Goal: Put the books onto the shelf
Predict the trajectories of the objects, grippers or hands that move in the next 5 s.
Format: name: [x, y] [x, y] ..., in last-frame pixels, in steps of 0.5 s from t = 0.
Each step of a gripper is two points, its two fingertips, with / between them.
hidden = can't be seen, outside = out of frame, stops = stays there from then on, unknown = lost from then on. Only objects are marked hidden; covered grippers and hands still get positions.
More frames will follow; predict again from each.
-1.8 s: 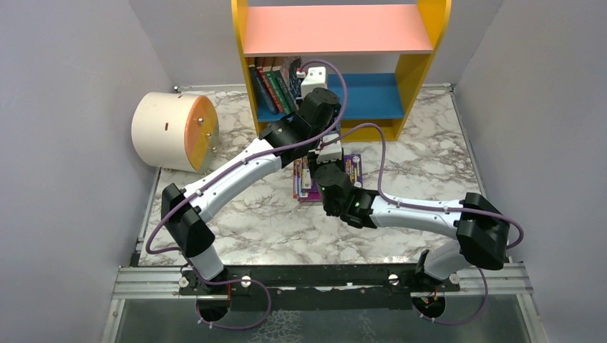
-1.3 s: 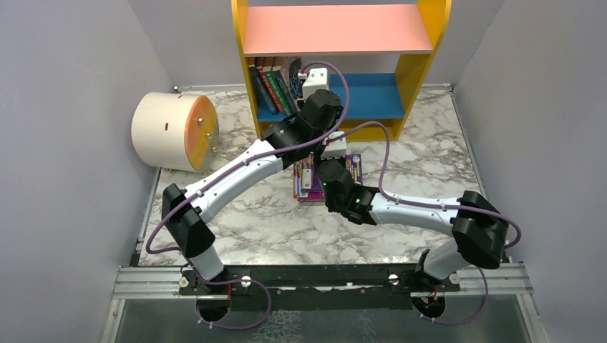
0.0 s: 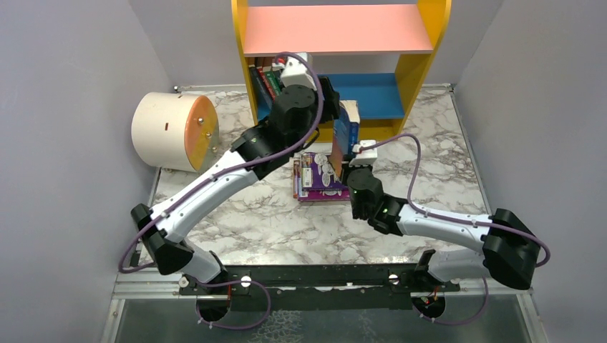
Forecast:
blue book: [345, 138] [354, 142] [348, 142] [337, 131] [330, 121] [327, 108] [331, 96] [333, 89] [335, 85] stops
robot's left gripper: [317, 96]/[337, 95] [296, 98]/[317, 95] [281, 121]/[302, 119] [270, 133]/[291, 130] [264, 140]/[285, 136] [264, 144]/[284, 140] [265, 145]/[285, 142] [266, 147]/[287, 144] [267, 147]/[287, 144] [266, 148]/[289, 144] [285, 115]/[309, 112]
robot's right gripper: [345, 156]/[352, 156] [359, 157]/[366, 156] [353, 151]/[360, 148] [342, 144]/[349, 141] [330, 142]/[336, 138] [328, 119]/[335, 116] [337, 106]/[343, 104] [337, 95]/[343, 93] [337, 92]/[344, 91] stops

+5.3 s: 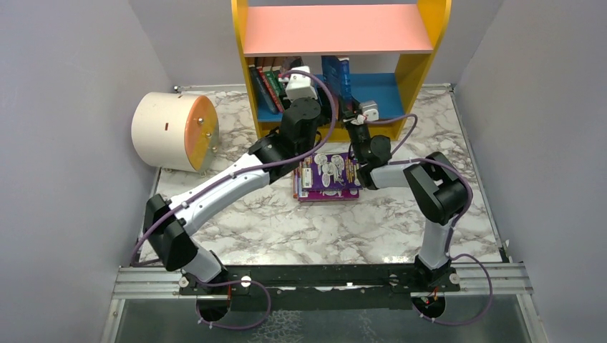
robot's left gripper: [306, 99]/[325, 97] [333, 87]/[345, 86] [340, 82]/[350, 81] [333, 77]/[343, 75] stops
robot's right gripper: [339, 95]/[345, 93] [339, 96]/[345, 94] [339, 96]/[346, 94] [338, 98]/[344, 96] [338, 99]/[344, 97] [336, 100]/[343, 97] [336, 100]/[342, 98] [337, 96]/[348, 91] [335, 110]/[345, 105] [333, 124]/[342, 120] [331, 124]/[338, 122]

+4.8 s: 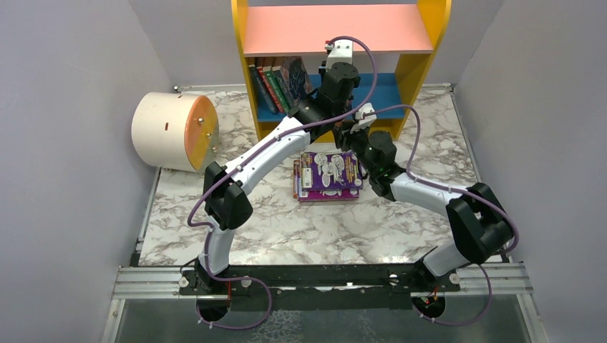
blue book: [340, 87] [337, 86] [331, 85] [327, 85] [325, 84] [320, 84] [309, 84] stops
robot's left gripper: [334, 78]/[341, 78] [333, 78]/[340, 79] [329, 86]/[336, 86] [323, 80]/[330, 81] [323, 77]/[330, 77] [315, 73]/[321, 73] [301, 74]/[307, 74] [291, 75]/[297, 74] [289, 75]/[295, 74] [286, 76]/[294, 75] [280, 74]/[293, 72]
robot's right gripper: [331, 126]/[340, 123] [331, 122]/[336, 120] [326, 120]/[331, 118] [322, 113]/[328, 112] [325, 111]/[330, 109] [320, 108]/[326, 106] [308, 109]/[314, 107] [302, 109]/[308, 107] [301, 110]/[309, 106] [300, 110]/[309, 106] [302, 105]/[312, 101]

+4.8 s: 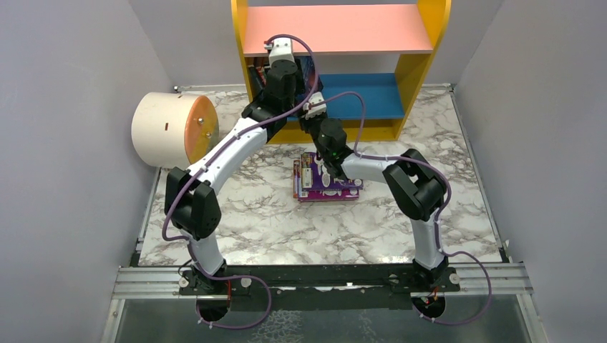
robot's left gripper: [281, 75]/[293, 74] [271, 71]/[286, 69] [263, 72]/[279, 69] [258, 74]/[276, 71] [239, 83]/[267, 77] [227, 101]/[257, 92] [224, 113]/[255, 104] [224, 116]/[254, 107] [225, 119]/[255, 109] stops
robot's right gripper: [301, 107]/[311, 103] [303, 105]/[313, 101] [305, 111]/[315, 107] [306, 119]/[317, 113] [318, 109]/[331, 105] [334, 96]/[348, 94] [332, 101]/[345, 99] [322, 97]/[334, 94] [313, 92]/[325, 89] [316, 94]/[329, 91] [320, 96]/[333, 94]

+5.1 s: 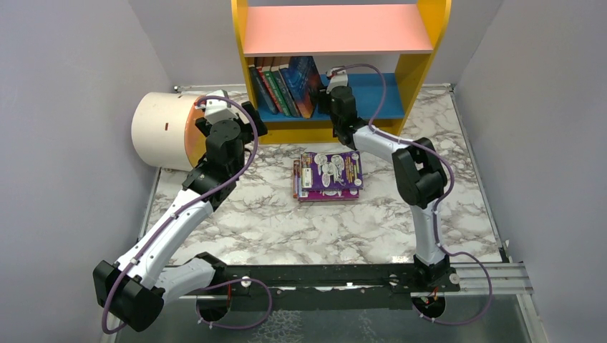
robot's left gripper: [226, 121]/[256, 111] [227, 121]/[256, 111] [236, 130]/[268, 123] [266, 158]/[293, 155] [288, 175]/[313, 174] [292, 178]/[317, 177] [292, 177]/[317, 177] [283, 172]/[307, 170] [287, 174]/[311, 172] [290, 174]/[313, 173] [296, 171]/[320, 170]
robot's right gripper: [321, 96]/[333, 94] [329, 99]/[342, 97] [346, 110]/[359, 109] [350, 150]/[363, 149] [351, 175]/[363, 175] [350, 180]/[361, 180] [344, 181]/[353, 180] [340, 183]/[349, 181] [339, 183]/[350, 181] [344, 179]/[359, 179] [340, 183]/[354, 183]

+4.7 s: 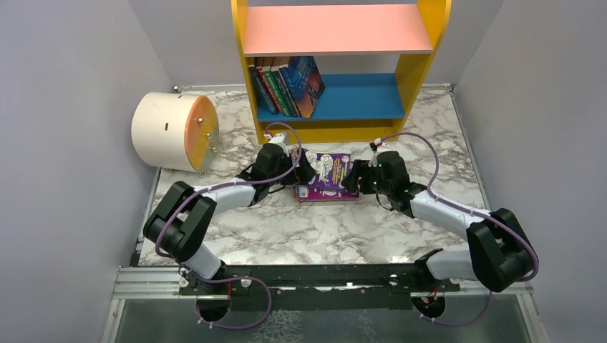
purple book: [321, 170] [322, 166] [324, 163] [328, 168] [331, 171] [334, 172] [336, 172] [340, 172] [343, 173] stops
robot's left gripper: [292, 173]/[316, 172] [297, 169]/[321, 167] [297, 162]/[321, 161] [302, 171]/[321, 171] [300, 173]/[311, 173] [301, 171]/[307, 171] [303, 173]/[311, 173] [308, 175]/[316, 175] [313, 175]/[320, 176] stops
robot's right gripper: [343, 182]/[357, 181] [339, 185]/[352, 184] [330, 192]/[344, 191] [347, 188]/[363, 188] [352, 183]/[370, 183] [349, 183]/[366, 183] [358, 185]/[374, 188] [355, 190]/[368, 193] [364, 182]/[376, 188] [383, 177]/[395, 184] [374, 183]/[384, 188]

